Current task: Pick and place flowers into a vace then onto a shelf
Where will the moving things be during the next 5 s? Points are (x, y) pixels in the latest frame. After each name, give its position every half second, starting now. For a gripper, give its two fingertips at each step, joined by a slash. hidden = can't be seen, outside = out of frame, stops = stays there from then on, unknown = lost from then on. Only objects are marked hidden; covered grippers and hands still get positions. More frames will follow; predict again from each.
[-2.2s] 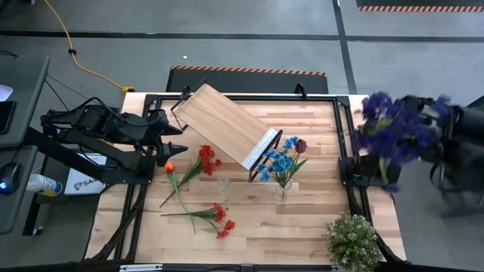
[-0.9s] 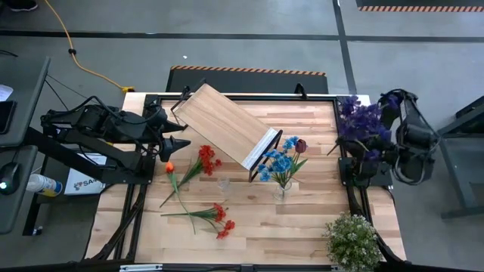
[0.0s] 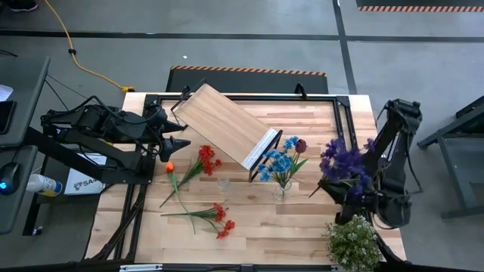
purple flower bunch: (343, 166) (332, 165) (321, 164) (311, 165) (302, 171) (298, 174) (295, 179) (299, 185) (304, 192) (302, 193) (300, 191)
robot's right gripper: (320, 181)/(320, 181) (303, 172)/(303, 172) (298, 170)/(298, 169) (295, 173)/(295, 173) (291, 176)/(291, 176) (288, 180)/(289, 178) (287, 182)/(290, 177) (284, 190)/(288, 180) (294, 193)/(297, 181) (301, 202)/(302, 190) (308, 213)/(309, 203)

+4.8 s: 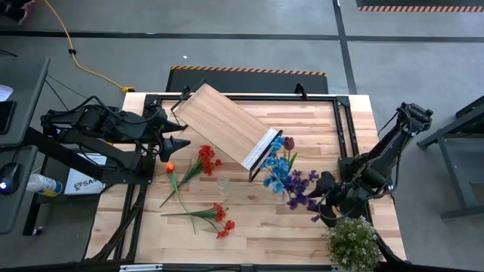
robot's left gripper: (183, 128)/(191, 142) (183, 128)/(191, 142) (183, 128)/(191, 143) (183, 128)/(191, 143) (183, 131)/(190, 145) (179, 138)/(187, 151) (174, 157)/(187, 166) (170, 171)/(188, 176) (169, 179)/(188, 183) (166, 186)/(187, 184) (174, 195)/(194, 190)
robot's right gripper: (305, 209)/(306, 198) (312, 216)/(313, 207) (320, 214)/(320, 207) (336, 202)/(334, 198) (345, 177)/(341, 175) (368, 153)/(359, 148) (383, 141)/(373, 135) (385, 138)/(375, 133) (405, 135)/(394, 129) (375, 123)/(371, 114) (359, 110)/(359, 102)

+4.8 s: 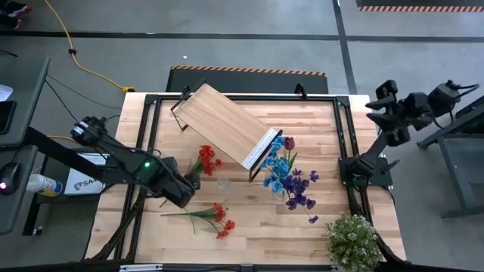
robot's left gripper: (171, 192)/(191, 187) (174, 201)/(194, 195) (175, 204)/(194, 197) (170, 205)/(189, 198) (169, 202)/(187, 195) (173, 203)/(190, 195) (172, 202)/(189, 194) (175, 203)/(192, 196) (173, 202)/(188, 196) (181, 198)/(187, 194) (183, 197)/(185, 196)
robot's right gripper: (366, 114)/(364, 106) (355, 113)/(355, 105) stops

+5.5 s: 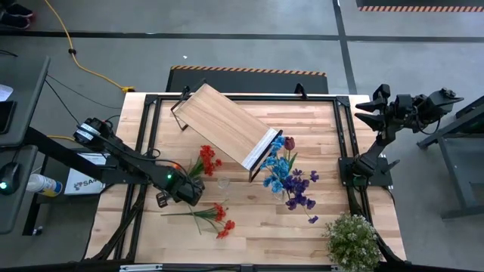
orange tulip: (183, 190) (182, 182) (186, 168) (195, 151) (203, 136) (214, 134) (223, 144) (224, 148) (225, 148) (225, 150) (225, 152)
robot's left gripper: (186, 198)/(187, 197) (183, 192)/(184, 191) (188, 173)/(190, 173) (197, 161)/(198, 161) (209, 145)/(210, 145) (218, 138)/(219, 139) (227, 145)/(229, 145) (227, 150)/(229, 151) (227, 151)/(229, 152) (227, 154)/(228, 155) (227, 158)/(228, 158)

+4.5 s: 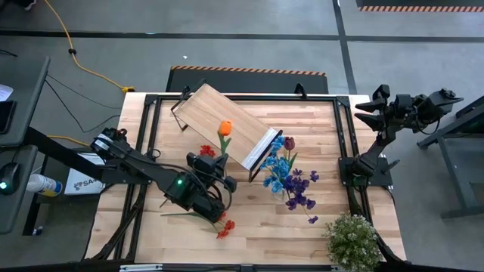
orange tulip: (225, 150) (225, 152) (225, 154) (225, 165) (224, 169) (224, 165) (219, 163) stops
robot's left gripper: (227, 154)/(228, 155) (227, 158)/(228, 158) (227, 160)/(229, 161) (226, 162)/(231, 164) (226, 168)/(231, 171) (223, 172)/(231, 179) (220, 178)/(231, 188) (211, 188)/(221, 199) (193, 196)/(203, 205) (186, 189)/(198, 198) (171, 182)/(186, 189)

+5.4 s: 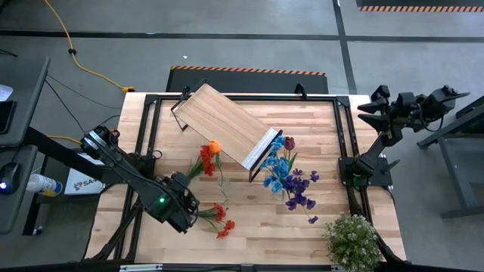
robot's left gripper: (175, 184)/(190, 193) (168, 167)/(186, 179) (168, 169)/(183, 178) (173, 172)/(187, 182) (180, 172)/(192, 183) (181, 178)/(193, 189) (182, 176)/(194, 187) (181, 175)/(194, 186) (181, 176)/(193, 185) (180, 177)/(187, 182) (182, 179)/(184, 180)

